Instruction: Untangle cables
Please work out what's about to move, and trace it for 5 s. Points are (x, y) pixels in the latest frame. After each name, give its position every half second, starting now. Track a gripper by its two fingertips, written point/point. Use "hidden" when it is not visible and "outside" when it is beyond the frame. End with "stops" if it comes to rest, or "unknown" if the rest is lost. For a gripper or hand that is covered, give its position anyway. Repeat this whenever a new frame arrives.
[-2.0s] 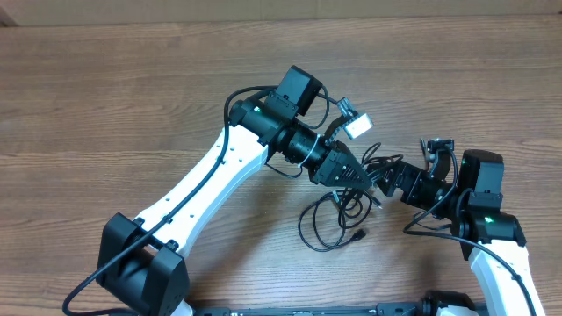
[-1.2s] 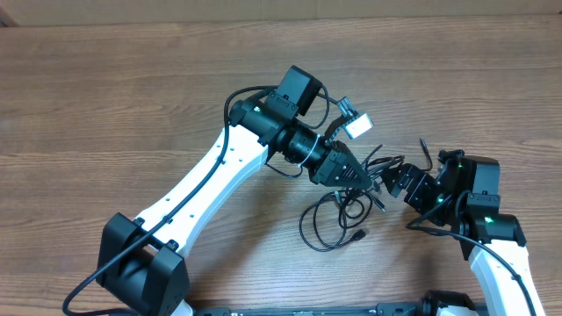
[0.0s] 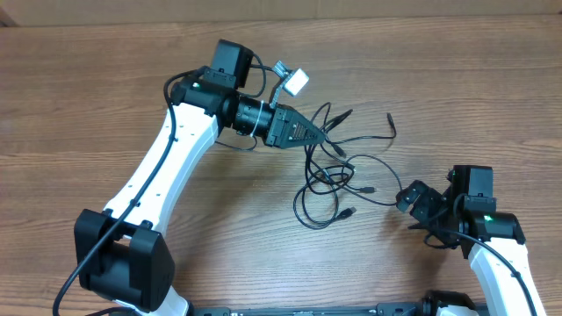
short black USB cable: (328, 176) (317, 176) (307, 177) (305, 171) (313, 152) (336, 149) (375, 173) (377, 169) (347, 170) (308, 172) (296, 184)
long black silver-tipped cable: (332, 164) (324, 162) (316, 159) (314, 152) (319, 135) (342, 133) (382, 155) (384, 152) (347, 150) (308, 157) (302, 168)
thin black USB cable: (339, 154) (326, 155) (313, 155) (312, 146) (326, 123) (357, 117) (394, 134) (394, 136) (347, 125) (299, 140) (279, 159)
robot's left gripper: (324, 138)/(324, 138) (291, 144)/(291, 144) (263, 148)/(264, 148) (282, 137)/(283, 137) (313, 93)/(313, 93) (362, 109)/(362, 109) (398, 119)/(398, 119) (398, 115)/(398, 116) (336, 89)/(336, 89) (284, 106)/(284, 106) (252, 118)/(271, 119)
robot's right gripper: (402, 197)/(433, 224) (397, 199)/(428, 227) (391, 204)/(423, 231) (389, 200)/(420, 225) (373, 165)/(394, 183) (370, 147)/(382, 165) (372, 148)/(386, 168) (394, 180)/(418, 211) (405, 194)/(433, 226) (405, 194)/(431, 226) (396, 194)/(423, 224)

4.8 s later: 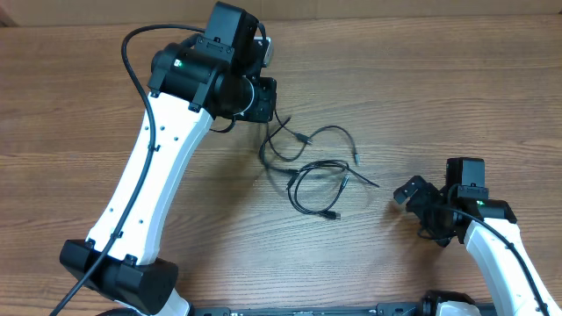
short black USB cable: (303, 178) (285, 192) (285, 192) (285, 192) (285, 192) (285, 192) (285, 192) (285, 192) (288, 193) (295, 192) (313, 180)
long black silver-tipped cable: (304, 162) (300, 177) stops
thin black USB cable: (286, 150) (269, 171) stops
robot's left gripper: (260, 108)/(272, 109) (249, 133)/(267, 135) (246, 162)/(263, 162) (249, 185)/(265, 185) (255, 181)/(265, 180) (262, 180)/(275, 180) (244, 191)/(276, 192) (236, 195)/(266, 200) (244, 199)/(244, 199) (252, 189)/(252, 189) (296, 129)/(296, 129)
robot's right gripper: (399, 193)/(426, 225) (394, 197)/(424, 226) (399, 183)/(433, 209) (395, 179)/(429, 203) (395, 181)/(429, 205) (395, 182)/(429, 206) (395, 182)/(429, 206) (395, 182)/(429, 206) (393, 184)/(427, 209) (393, 186)/(427, 210) (377, 184)/(410, 197)

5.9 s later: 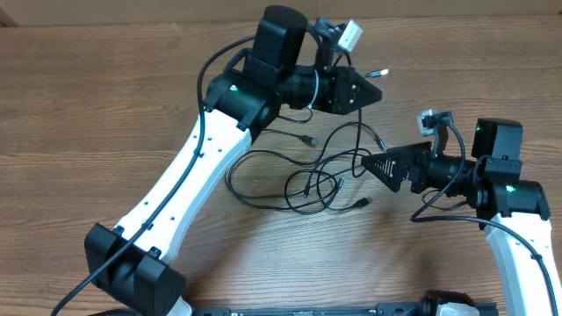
short black USB cable: (344, 158) (350, 158) (353, 158) (354, 161) (353, 169) (361, 169) (369, 169) (369, 168) (373, 165) (386, 149) (403, 118)
robot's left gripper: (383, 97)/(383, 97) (401, 93)/(401, 93) (411, 95)/(412, 95) (413, 94)/(417, 95) (371, 120)/(399, 122) (324, 148)/(356, 159) (301, 155)/(335, 172) (314, 169)/(345, 194) (311, 174)/(343, 200) stops
robot's right gripper: (364, 159)/(384, 153) (364, 156)/(376, 144) (365, 156)/(372, 143) (368, 150)/(368, 150) (375, 142)/(375, 142) (397, 144)/(397, 144) (398, 145)/(398, 145) (398, 145)/(398, 145) (400, 142)/(400, 142) (422, 89)/(422, 89) (445, 70)/(445, 70)

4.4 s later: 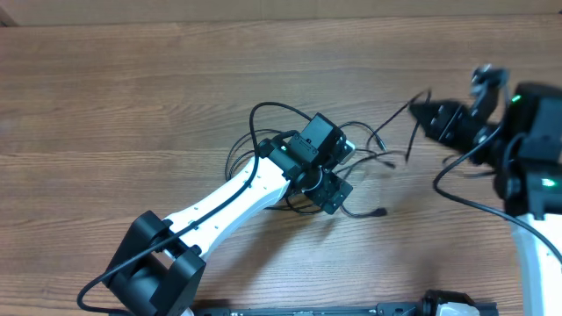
short black USB cable: (383, 156) (400, 120) (416, 111) (419, 117) (419, 128) (418, 135) (410, 131) (410, 130) (410, 129) (430, 119) (466, 125)
long black silver-tipped cable: (298, 173) (298, 173) (298, 173) (298, 173) (298, 173) (298, 173) (298, 173) (294, 175) (291, 176) (286, 181) (284, 183)
thin black USB cable: (278, 167) (281, 165) (285, 164) (288, 164) (290, 164) (292, 164) (292, 164) (290, 164) (288, 164) (287, 164) (292, 164)
robot's left gripper: (309, 173)/(342, 199) (309, 174)/(342, 199) (309, 175)/(342, 200) (316, 160)/(349, 185) (324, 162)/(356, 187) (332, 151)/(364, 178) (343, 141)/(364, 174) (350, 163)/(350, 164) (332, 183)/(332, 183) (302, 177)/(303, 177) (299, 175)/(299, 175)
robot's right gripper: (411, 108)/(411, 108) (439, 74)/(439, 74) (470, 58)/(470, 58) (480, 55)/(480, 55) (463, 85)/(463, 85) (453, 84)/(453, 84) (446, 87)/(446, 87) (446, 88)/(446, 88) (459, 75)/(459, 75) (512, 66)/(512, 66) (560, 67)/(560, 67)

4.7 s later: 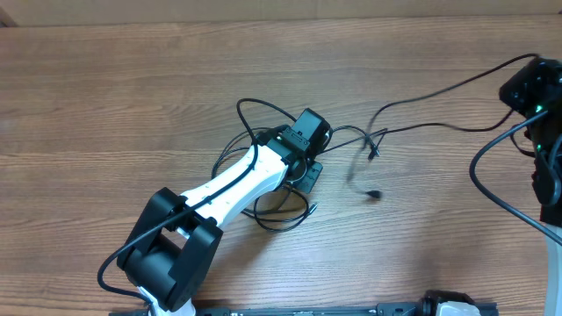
short black USB cable: (439, 116) (468, 136) (431, 175) (423, 183) (423, 183) (423, 183) (423, 183) (423, 183) (424, 183) (447, 167) (496, 141)
thin black USB cable: (286, 164) (294, 164) (293, 162) (292, 162) (292, 162) (292, 162) (292, 162) (292, 162) (292, 162) (298, 162) (302, 162)
robot's left gripper: (299, 175)/(299, 175) (297, 175)/(297, 175) (308, 177)/(308, 178) (312, 177)/(312, 177) (314, 176)/(314, 176) stops
robot's right gripper: (540, 66)/(540, 66) outside outside (492, 90)/(540, 122) (447, 116)/(489, 149) (437, 129)/(474, 166) (425, 141)/(460, 175) (409, 162)/(439, 195) (416, 183)/(417, 183) (464, 143)/(464, 143) outside

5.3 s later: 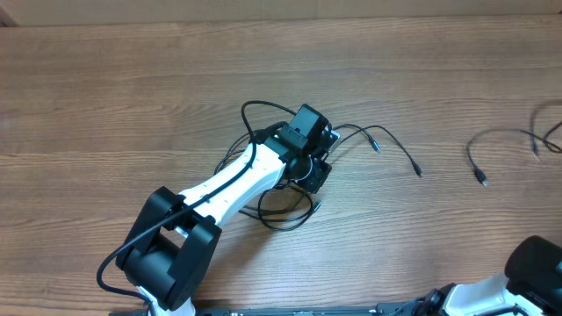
short black USB cable: (527, 139) (549, 156) hidden hidden hidden (559, 202) (559, 202) (559, 202) hidden hidden hidden
robot's left gripper: (317, 178)/(317, 178) (317, 178)/(317, 178) (317, 178)/(317, 178) (317, 178)/(317, 178) (318, 176)/(318, 176) (318, 176)/(318, 176) (319, 176)/(319, 176) (319, 177)/(320, 177) (301, 169)/(334, 189) (253, 148)/(293, 164) (206, 156)/(254, 168)
robot's right gripper: outside outside outside outside outside outside outside outside (492, 82)/(523, 116) (441, 88)/(477, 115) (381, 100)/(422, 117)

